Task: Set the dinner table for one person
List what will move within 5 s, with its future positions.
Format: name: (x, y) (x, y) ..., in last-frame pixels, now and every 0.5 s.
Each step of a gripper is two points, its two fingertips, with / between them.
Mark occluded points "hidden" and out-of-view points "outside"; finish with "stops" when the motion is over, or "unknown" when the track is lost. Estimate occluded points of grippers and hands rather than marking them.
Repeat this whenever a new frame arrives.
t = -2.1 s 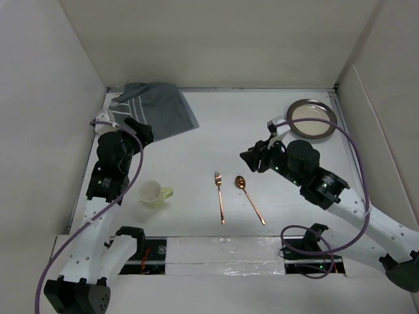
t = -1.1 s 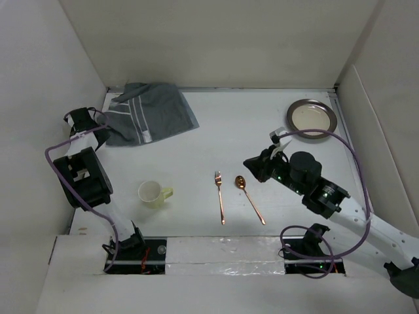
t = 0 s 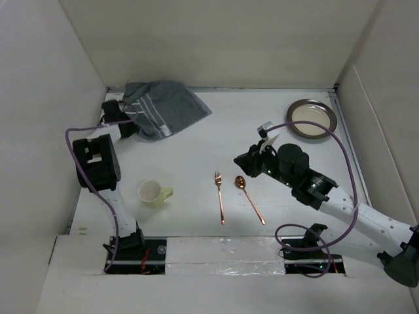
grey striped cloth placemat: (166, 111) (177, 115) (187, 119) (187, 119) (187, 119) (187, 119) (187, 119) (189, 119) (207, 119) (222, 113) (214, 90)
robot's left gripper: (138, 129)/(139, 128) (226, 119)/(232, 117) (189, 127)/(194, 124) (169, 148)/(173, 145) (171, 158)/(175, 154) (174, 156)/(178, 153) (176, 157)/(178, 156) (172, 159)/(174, 158) (154, 96)/(155, 95) (137, 67)/(138, 66) (133, 45)/(135, 44)
robot's right gripper: (234, 158)/(236, 157) (248, 144)/(256, 143) (241, 150)/(244, 150) (226, 155)/(235, 155) (224, 156)/(234, 156) (224, 152)/(232, 153) (226, 151)/(230, 151) (233, 148)/(233, 148) (262, 101)/(262, 101) (309, 67)/(309, 67) (289, 33)/(289, 33)

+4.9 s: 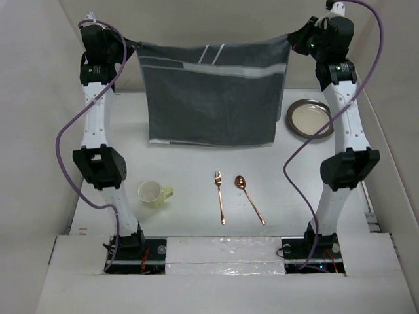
grey striped cloth placemat: (213, 93) (215, 78) (215, 106) (216, 134) (216, 139) stops
metal-rimmed cream plate: (312, 118) (312, 118) (312, 118) (312, 118) (312, 118) (312, 118) (312, 118) (311, 116) (310, 116) (313, 121) (253, 105)
robot's left gripper: (135, 43)/(136, 42) (139, 95)/(139, 94) (151, 152)/(151, 151) (153, 166)/(154, 164) (149, 170)/(150, 169) (141, 165)/(148, 155) (131, 132)/(142, 128) (146, 145)/(156, 142) stops
robot's right gripper: (291, 35)/(291, 35) (288, 82)/(288, 82) (272, 151)/(272, 151) (276, 160)/(276, 160) (279, 165)/(279, 165) (286, 146)/(297, 152) (312, 129)/(319, 140) (312, 127)/(315, 136) (318, 119)/(318, 119) (324, 134)/(324, 134) (261, 122)/(261, 122)

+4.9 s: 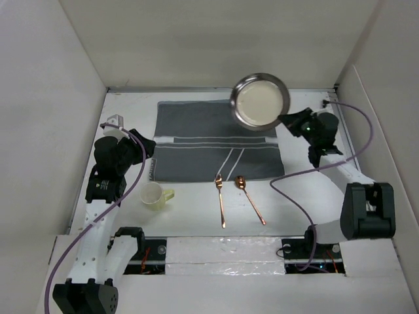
metal-rimmed cream plate: (260, 101) (214, 125) (211, 129) (214, 138) stops
yellow-green mug: (156, 196) (156, 196) (156, 196) (156, 196) (156, 196) (156, 196) (156, 196) (158, 196) (160, 196) (183, 146) (269, 100)
robot's left gripper: (145, 145)/(154, 142) (144, 145)/(154, 142) (144, 145)/(154, 142) (144, 145)/(154, 142) (144, 145)/(154, 142) (146, 143)/(148, 143) (134, 137)/(142, 135) (133, 138)/(140, 136) (134, 139)/(141, 137) (134, 139)/(142, 137) (137, 140)/(144, 138)
robot's right gripper: (279, 116)/(279, 116) (235, 131)/(235, 131) (231, 135)/(231, 135) (233, 145)/(233, 145) (231, 143)/(235, 148) (240, 137)/(240, 137) (179, 199)/(183, 185) (165, 194)/(169, 179) (165, 198)/(165, 195) (181, 164)/(182, 161) (269, 105)/(272, 105)

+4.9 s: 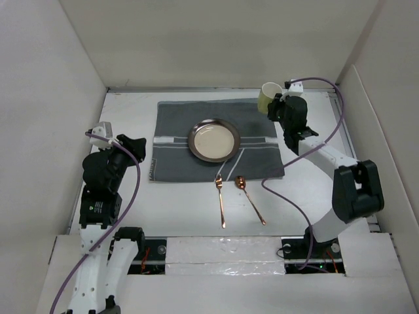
yellow-green mug: (270, 99) (266, 110) (263, 109) stops
copper fork: (221, 201) (221, 201) (221, 201) (221, 201) (221, 201) (221, 201) (221, 201) (220, 200) (212, 203) (182, 157) (171, 140)
robot's left gripper: (137, 140)/(144, 138) (138, 139)/(145, 138) (140, 139)/(147, 138) (141, 139)/(147, 138) (167, 137)/(169, 137) (209, 180)/(215, 180) (217, 195)/(224, 195) (216, 195)/(221, 194) (212, 200)/(214, 199) (168, 142)/(170, 142) (167, 134)/(169, 134)
robot's right gripper: (268, 104)/(271, 105) (268, 112)/(271, 112) (263, 111)/(266, 111) (268, 99)/(281, 101) (259, 152)/(259, 152) (297, 145)/(297, 145) (292, 148)/(292, 148) (291, 148)/(291, 148) (291, 148)/(291, 148) (289, 149)/(289, 149) (288, 150)/(288, 150)

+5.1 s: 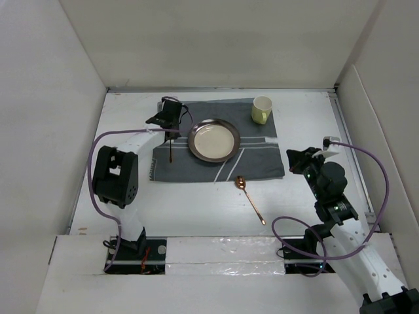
copper fork: (171, 140) (176, 144) (177, 148) stops
copper spoon: (250, 200) (250, 200) (250, 200) (250, 200) (250, 200) (250, 200) (245, 203) (247, 185) (249, 151) (250, 143) (250, 144)
robot's left gripper: (170, 135)/(172, 135) (175, 139)/(177, 139) (175, 142)/(179, 142) (174, 112)/(177, 112) (160, 148)/(166, 148) (153, 157)/(160, 158) (152, 158)/(159, 159) (150, 157)/(157, 159) (146, 156)/(154, 156) stops
robot's right gripper: (287, 150)/(287, 150) (286, 150)/(286, 150) (284, 150)/(285, 150) (269, 159)/(269, 159) (250, 194)/(257, 193) (244, 198)/(252, 196) (244, 199)/(244, 199) (247, 183)/(247, 183) (250, 139)/(250, 139) (252, 139)/(252, 139) (249, 139)/(253, 139)

